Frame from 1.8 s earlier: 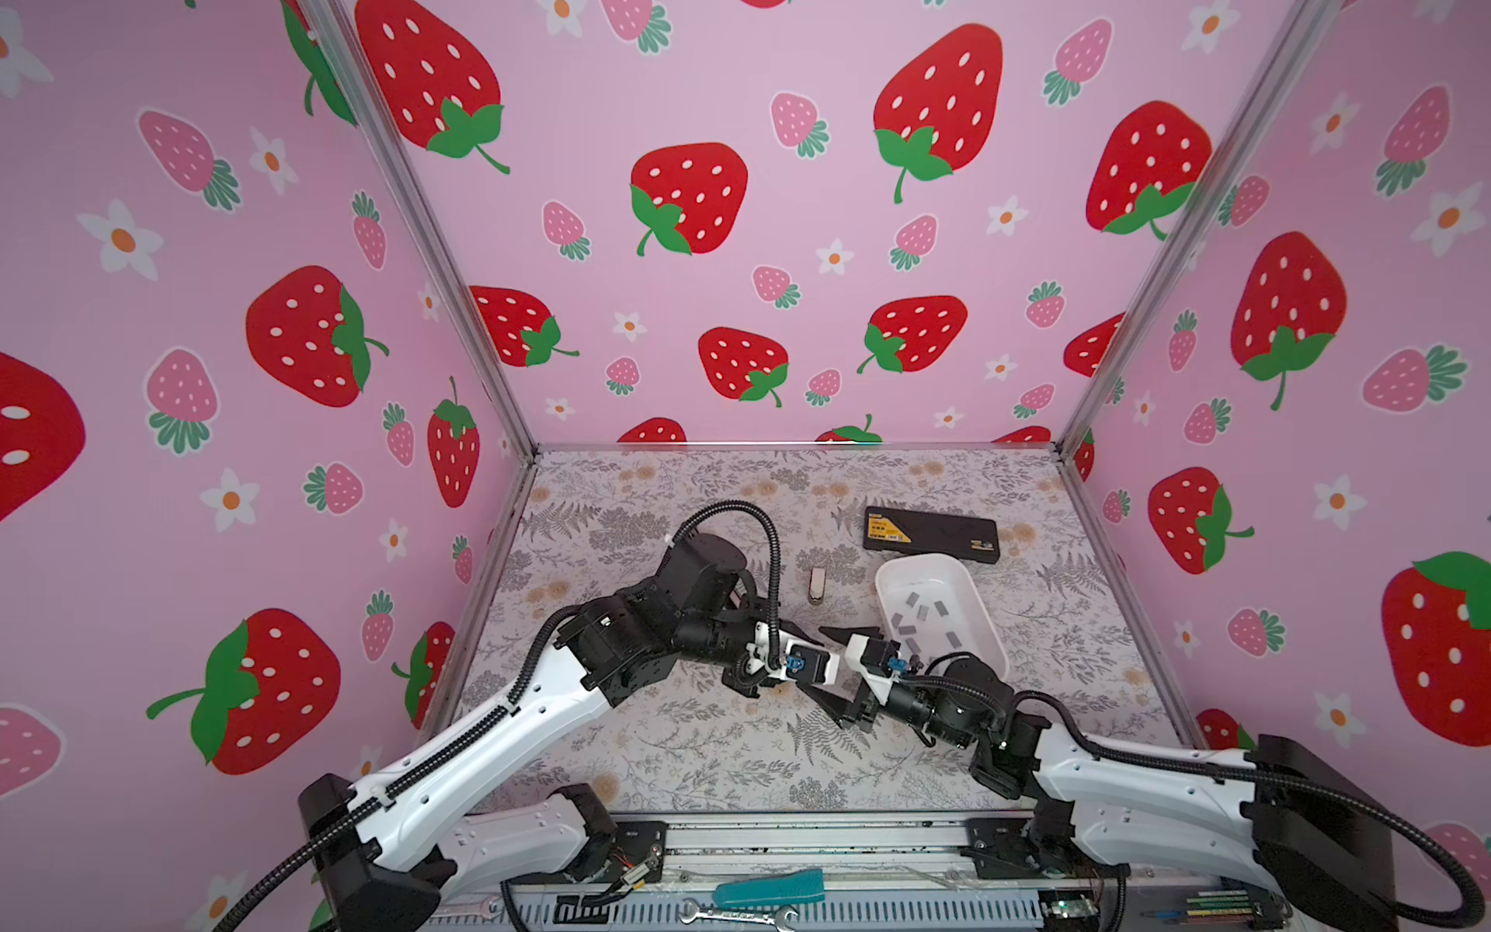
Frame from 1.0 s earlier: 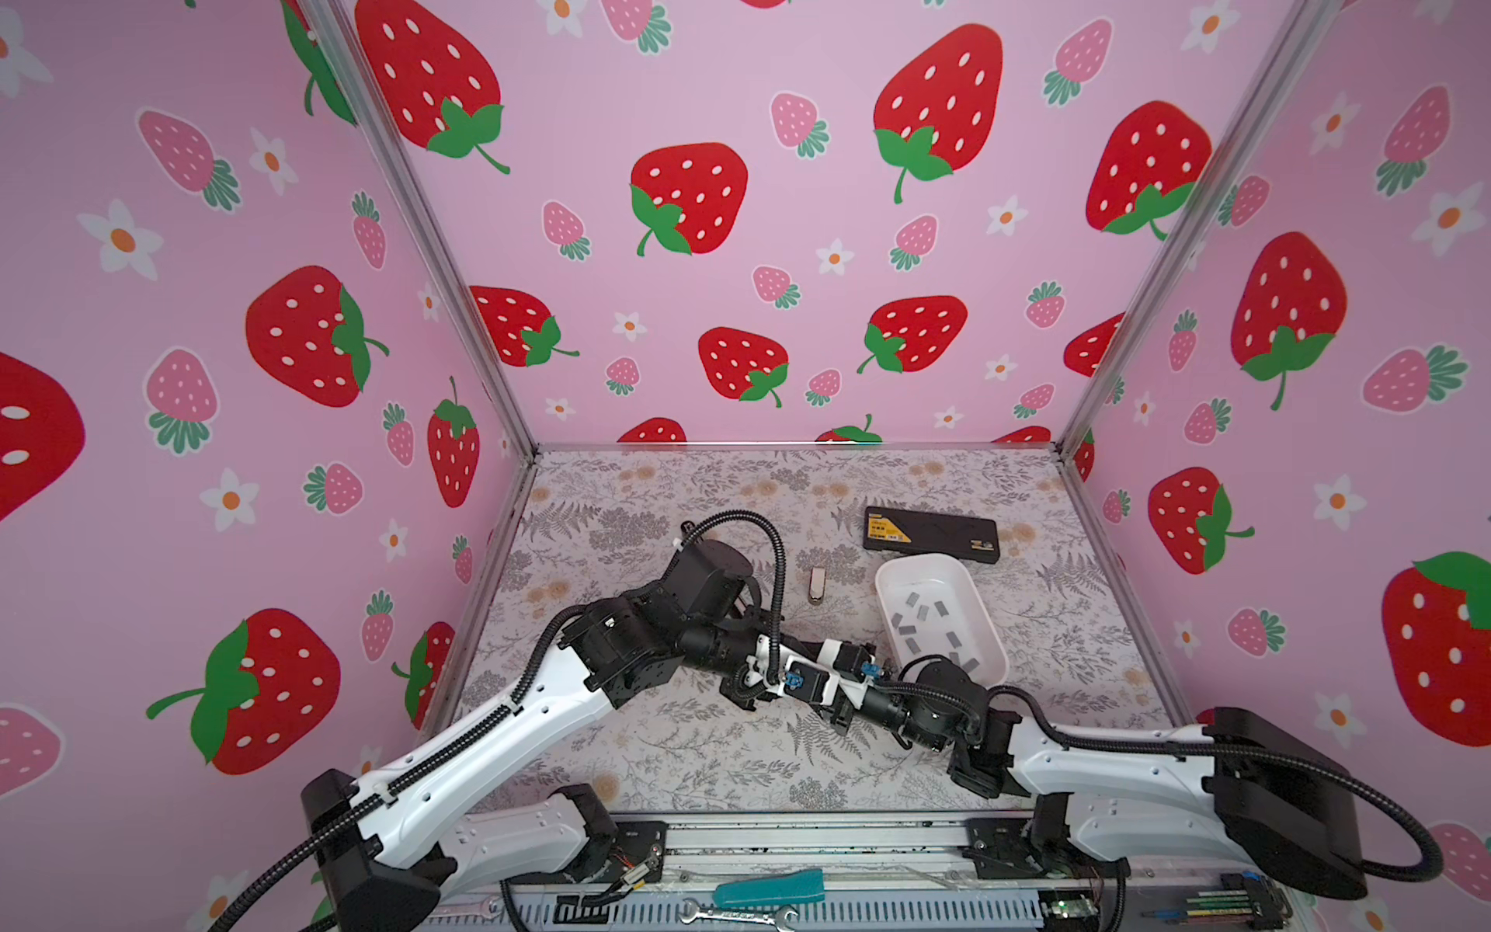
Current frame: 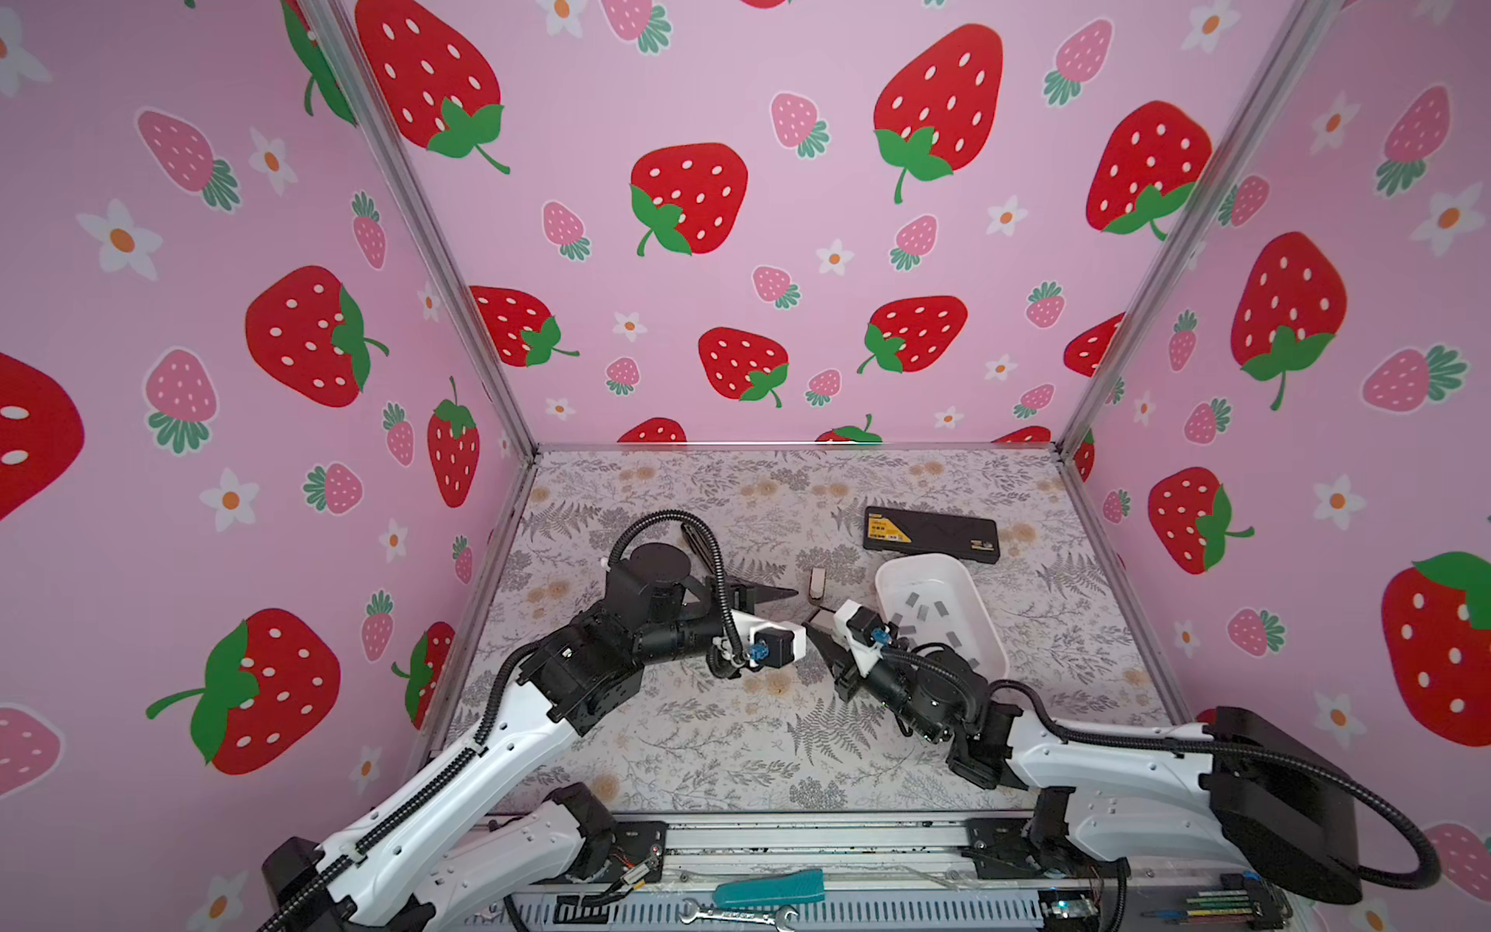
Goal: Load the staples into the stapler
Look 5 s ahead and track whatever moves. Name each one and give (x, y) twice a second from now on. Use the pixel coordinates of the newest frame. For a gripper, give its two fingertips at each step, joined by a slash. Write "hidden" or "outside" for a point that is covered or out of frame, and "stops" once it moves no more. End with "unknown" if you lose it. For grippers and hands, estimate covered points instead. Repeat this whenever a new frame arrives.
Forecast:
small beige stapler: (818, 622) (787, 592) hidden hidden hidden hidden (780, 592) stops
left gripper: (799, 592)/(785, 657) (745, 515)/(750, 576) (720, 494)/(708, 545) (713, 496)/(697, 545) (714, 499)/(698, 546) (715, 502)/(700, 547) (719, 505)/(704, 550) (728, 512)/(711, 556) (736, 519)/(717, 560) (745, 528)/(726, 568) (772, 565)/(753, 595)
right gripper: (815, 617)/(806, 631) (790, 580)/(780, 592) (771, 585)/(760, 596) (774, 585)/(762, 596) (777, 585)/(765, 596) (781, 585)/(769, 596) (794, 585)/(780, 596) (812, 582)/(795, 591) (815, 579)/(799, 588) (822, 586)/(806, 597) (834, 601)/(818, 616)

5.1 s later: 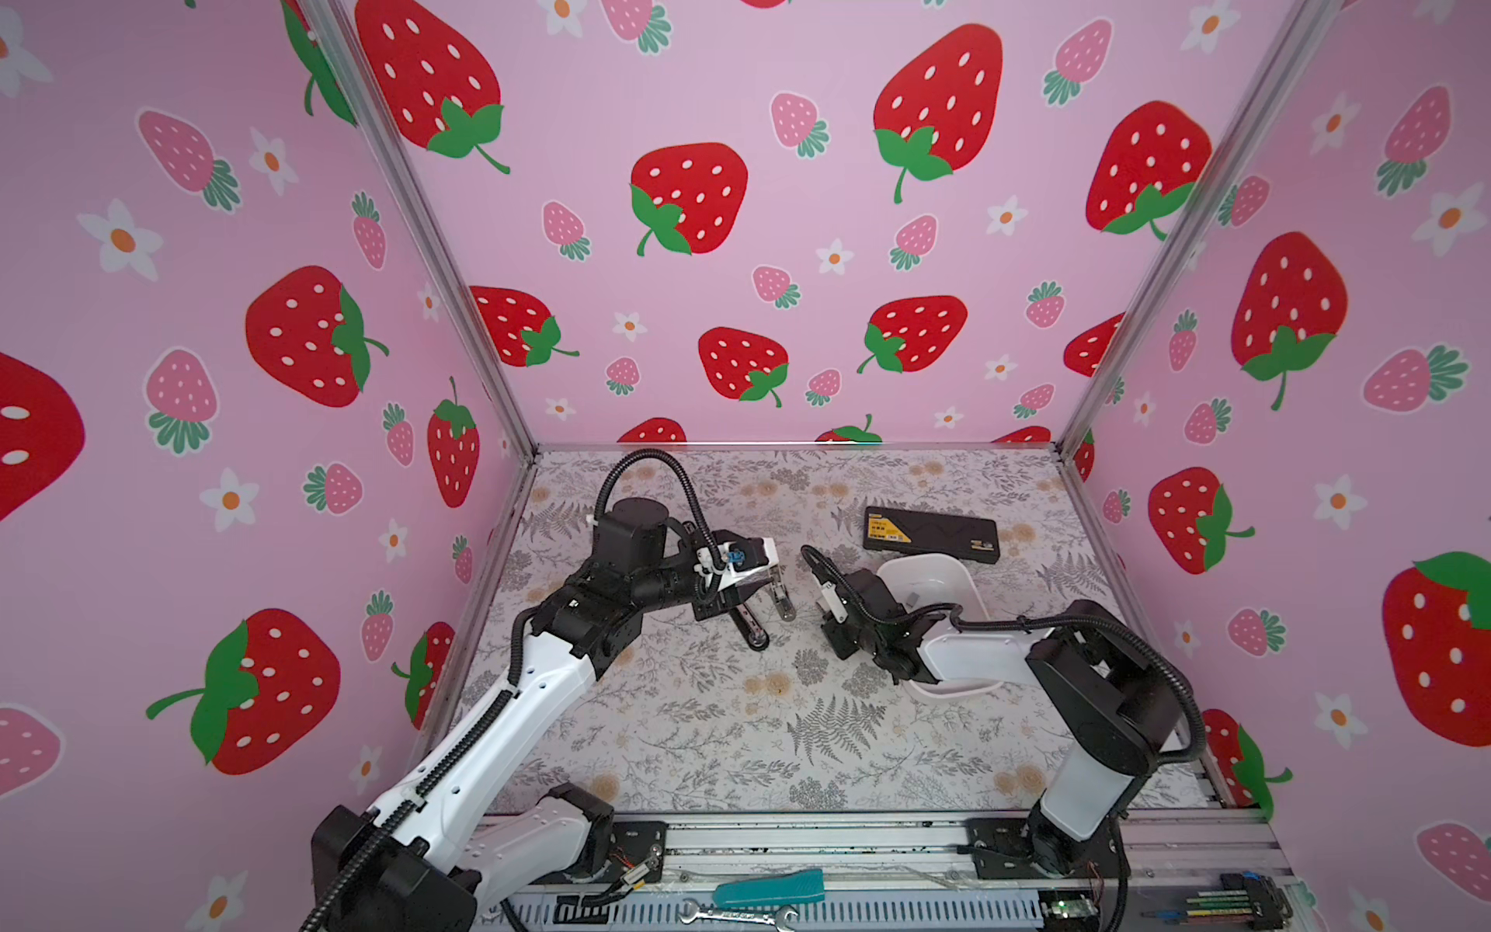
small beige stapler: (829, 603) (832, 610) hidden (832, 610) (832, 610) (832, 610) (832, 610) (832, 610) (811, 566) (793, 586) (795, 605)
left gripper: (778, 573)/(760, 601) (785, 589)/(771, 620) (823, 598)/(808, 626) (843, 603)/(828, 626) (846, 607)/(833, 626) (844, 610)/(834, 627) (843, 610)/(834, 627) (843, 608)/(834, 624) (825, 562)/(818, 580) (810, 577)/(806, 596) (813, 596)/(808, 617)
right gripper: (836, 603)/(820, 620) (848, 594)/(822, 610) (913, 584)/(886, 587) (967, 580)/(942, 578) (980, 579)/(957, 576) (977, 578)/(954, 576) (976, 578)/(951, 576) (976, 578)/(953, 576) (944, 569)/(918, 573) (874, 602)/(857, 621) (852, 621)/(844, 643)

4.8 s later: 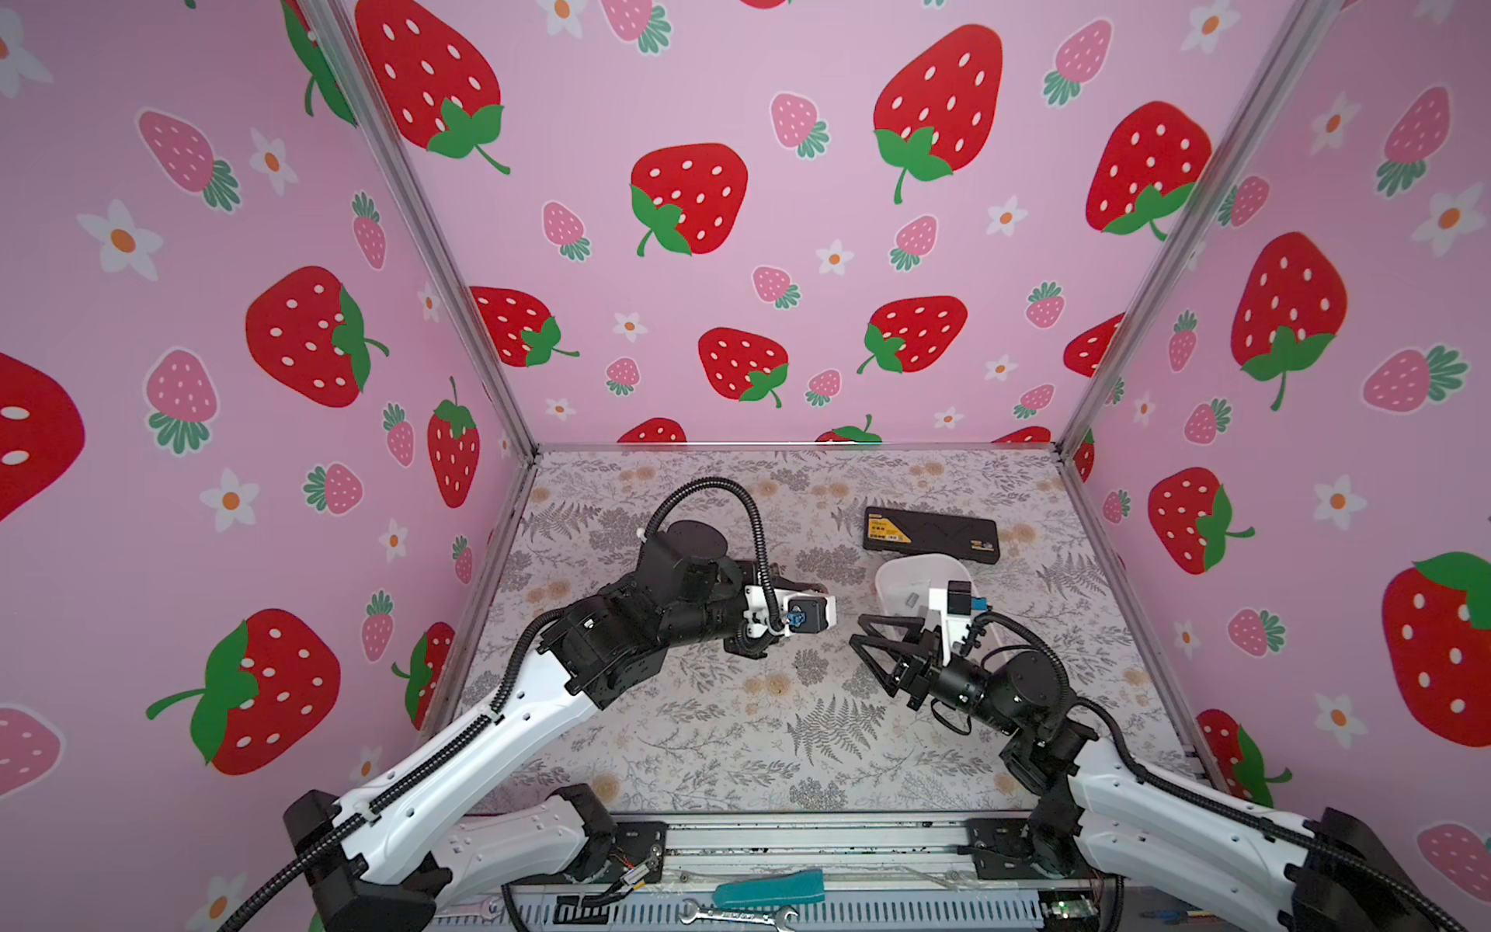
small beige stapler: (794, 599) (795, 615) (797, 631) (795, 636) stops
left gripper: (813, 589)/(808, 610) (812, 605)/(806, 626) (811, 621)/(804, 642) (807, 626)/(800, 647) stops
right gripper: (860, 620)/(850, 643) (841, 622)/(833, 644) (821, 624)/(816, 645) (808, 623)/(806, 642) (808, 618)/(807, 633) (812, 616)/(810, 630) (846, 610)/(841, 624) (826, 614)/(821, 628) (806, 617)/(801, 631) stops

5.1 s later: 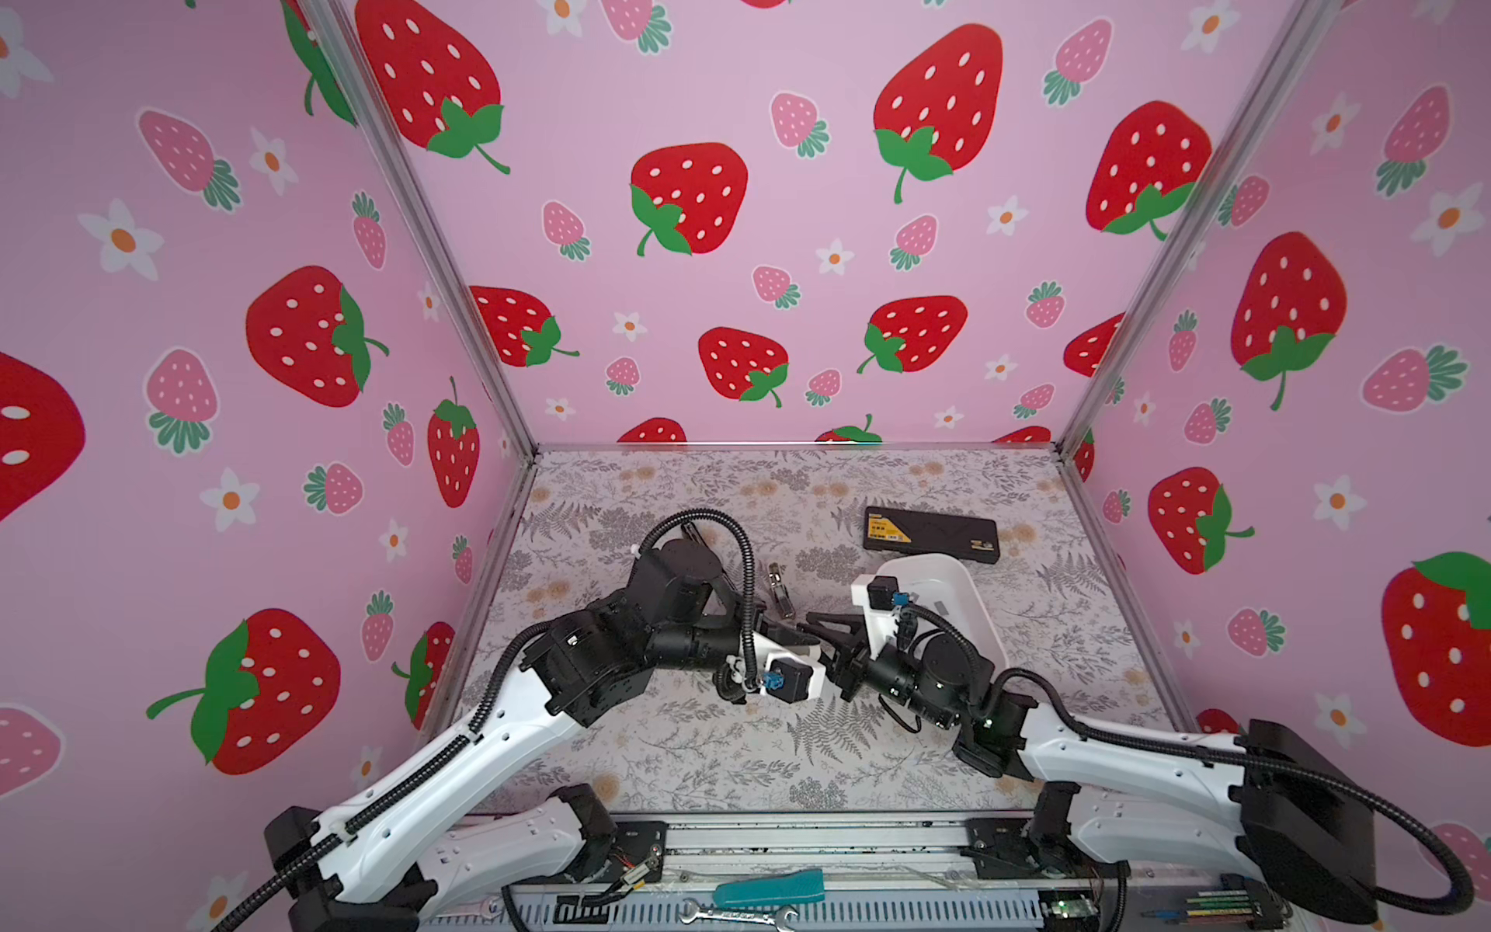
small beige stapler: (792, 643) (796, 649) (800, 659) (801, 667) (801, 671) (801, 671) (801, 671) (815, 657) (846, 585) (818, 582) (811, 580)
left gripper: (808, 636)/(801, 657) (818, 638)/(807, 661) (824, 659)/(810, 675) (823, 672)/(809, 685) (822, 676)/(808, 690) (822, 676)/(808, 690) (820, 673)/(806, 692) (813, 644)/(782, 700) (774, 548)/(776, 613) (720, 501)/(738, 562) (713, 492)/(727, 550)
right gripper: (808, 613)/(797, 629) (837, 621)/(820, 664) (825, 639)/(808, 701) (811, 647)/(800, 708) (801, 650)/(794, 706) (794, 652)/(790, 699) (792, 659)/(787, 680) (806, 650)/(794, 661) (841, 578)/(829, 589) (818, 576)/(806, 587) (811, 576)/(799, 587)

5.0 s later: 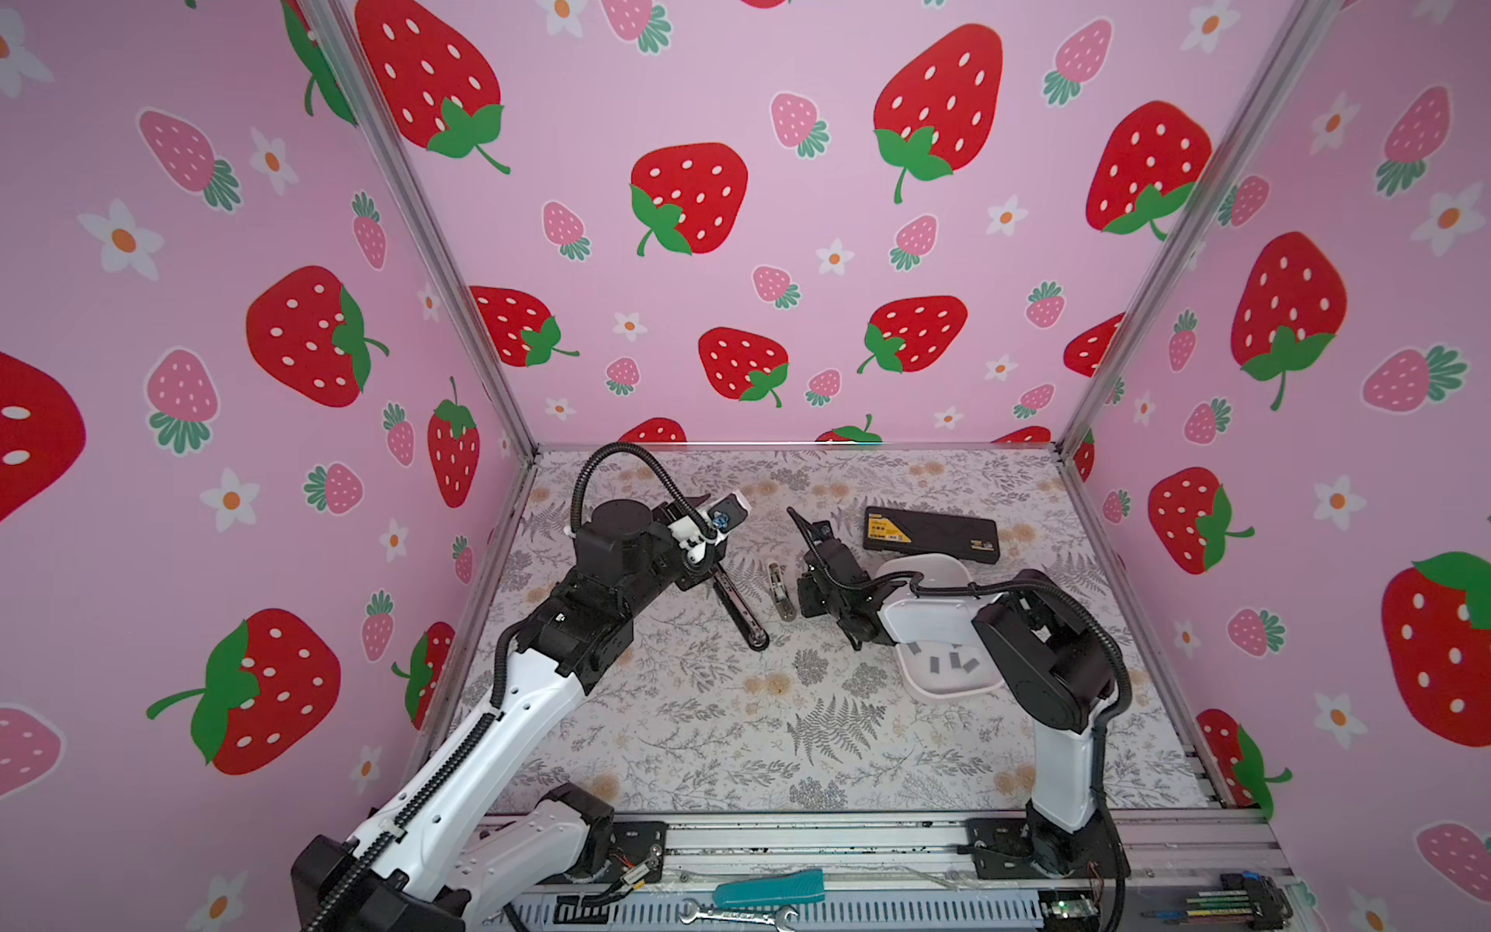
left gripper: (713, 492)/(727, 550) (713, 492)/(727, 550) (715, 494)/(727, 550) (716, 496)/(723, 548) (721, 503)/(704, 540) (707, 488)/(670, 509) (698, 586)/(672, 601) (688, 628)/(666, 644) (695, 625)/(667, 644) (708, 635)/(681, 653) (708, 627)/(682, 646)
right gripper: (811, 576)/(799, 587) (811, 576)/(799, 587) (811, 576)/(799, 587) (813, 576)/(796, 587) (813, 576)/(791, 587) (834, 575)/(810, 582) (908, 573)/(883, 572) (956, 573)/(930, 571) (969, 586)/(943, 584) (974, 600)/(949, 597) (951, 592)/(931, 590)

